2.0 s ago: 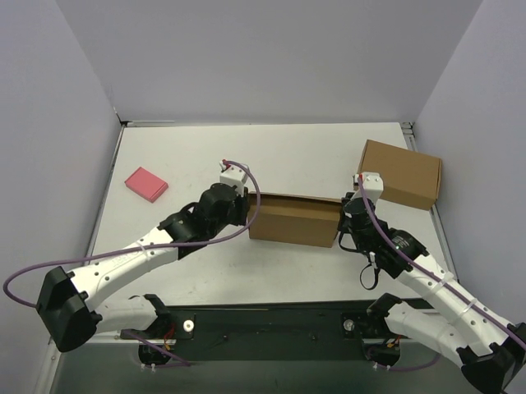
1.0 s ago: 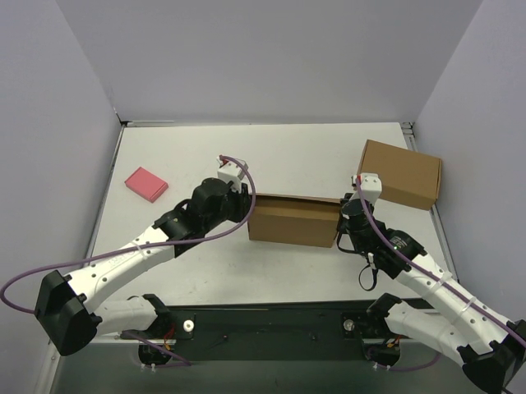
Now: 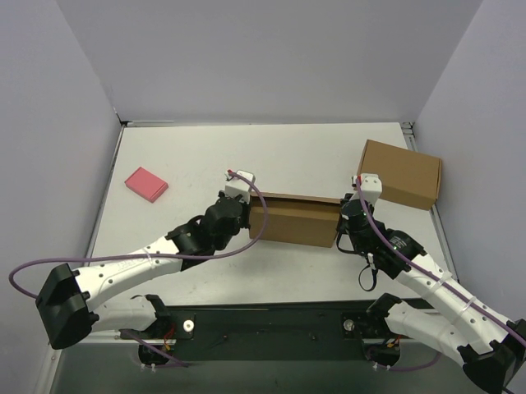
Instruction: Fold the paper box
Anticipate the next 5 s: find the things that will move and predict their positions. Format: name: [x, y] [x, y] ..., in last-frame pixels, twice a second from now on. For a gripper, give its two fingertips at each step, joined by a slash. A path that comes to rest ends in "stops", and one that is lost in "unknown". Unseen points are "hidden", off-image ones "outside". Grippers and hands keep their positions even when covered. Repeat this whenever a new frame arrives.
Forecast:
brown cardboard box: [295, 220] [296, 220] [298, 221] [303, 224] [307, 226] [307, 226] [308, 226] [308, 228] [308, 230] stops
robot's left gripper: [248, 203]/[248, 203] [250, 203]/[250, 203] [251, 203]/[251, 203] [241, 204]/[256, 210] [239, 208]/[260, 219] [241, 208]/[260, 219] [245, 202]/[264, 212] [245, 191]/[262, 196] [247, 207]/[264, 209] [247, 216]/[263, 217] [252, 217]/[266, 221]
robot's right gripper: [341, 212]/[345, 213] [328, 220]/[353, 220] [339, 208]/[361, 213] [344, 207]/[360, 214] [346, 210]/[360, 217] [347, 206]/[359, 212] stops

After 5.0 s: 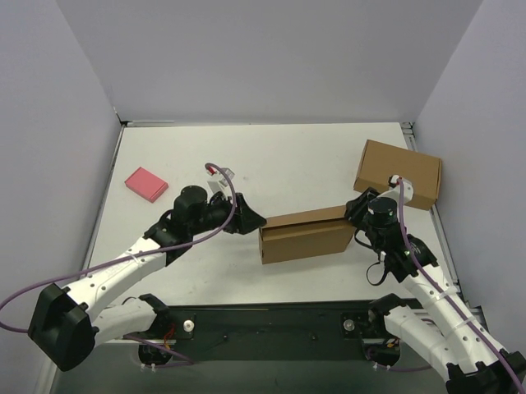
brown cardboard box: [307, 234] [311, 237] [315, 239] [318, 240] [319, 239] stops
robot's left gripper: [251, 217]/[266, 221] [259, 219]/[275, 229] [263, 220]/[278, 229] [265, 220]/[281, 229] [265, 220]/[281, 229] [266, 220]/[281, 229] [268, 221]/[284, 230] [271, 223]/[286, 231] [260, 208]/[282, 218] [248, 221]/[268, 226] [256, 218]/[274, 222]
robot's right gripper: [349, 204]/[358, 209] [352, 204]/[363, 210] [348, 205]/[371, 215] [355, 210]/[378, 220] [366, 216]/[386, 225] [368, 217]/[386, 225] [368, 221]/[381, 228] [367, 227]/[376, 233] [365, 227]/[374, 233] stops

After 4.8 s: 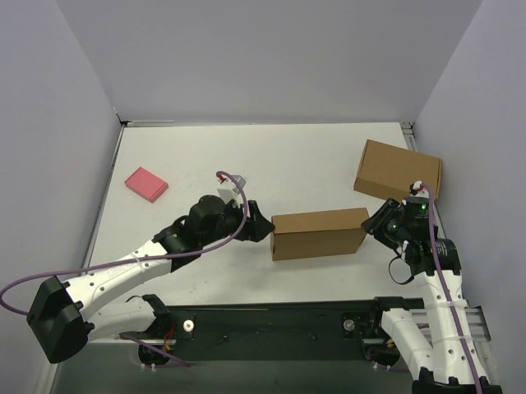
robot's left gripper: [255, 221]/[273, 225] [258, 220]/[277, 224] [261, 224]/[277, 227] [269, 227]/[277, 229] [270, 230]/[276, 233] [272, 227]/[277, 229] stops
robot's right gripper: [363, 225]/[372, 231] [363, 225]/[372, 231] [363, 225]/[372, 231] [363, 225]/[372, 231] [363, 225]/[373, 232] [361, 221]/[378, 231] [372, 228]/[385, 236] [374, 233]/[384, 240] [374, 243]/[384, 249] [374, 244]/[381, 248] [370, 244]/[377, 248]

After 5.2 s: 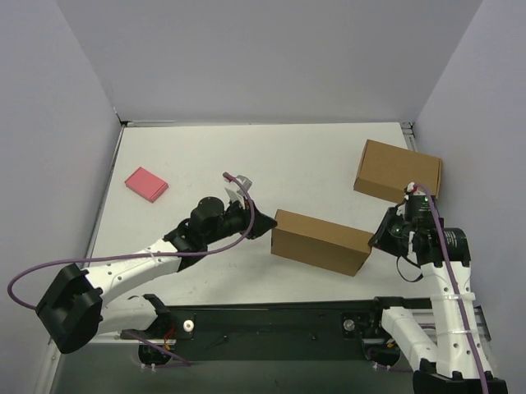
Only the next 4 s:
brown cardboard box: [321, 242] [295, 236] [286, 240] [287, 246] [288, 250] [290, 234] [300, 192] [309, 164] [307, 163]
robot's left gripper: [272, 224]/[275, 225] [247, 219]/[249, 220] [233, 226]/[235, 226] [220, 277]/[225, 278] [204, 229]/[223, 228] [187, 203]/[208, 204] [184, 200]/[206, 201] [179, 196]/[201, 197] [172, 182]/[196, 185]
robot's right gripper: [368, 243]/[374, 246] [340, 236]/[346, 239] [325, 248]/[330, 251] [314, 282]/[324, 284] [286, 284]/[309, 270] [277, 273]/[292, 253] [289, 214]/[304, 198] [299, 184]/[315, 169] [320, 160]/[349, 155]

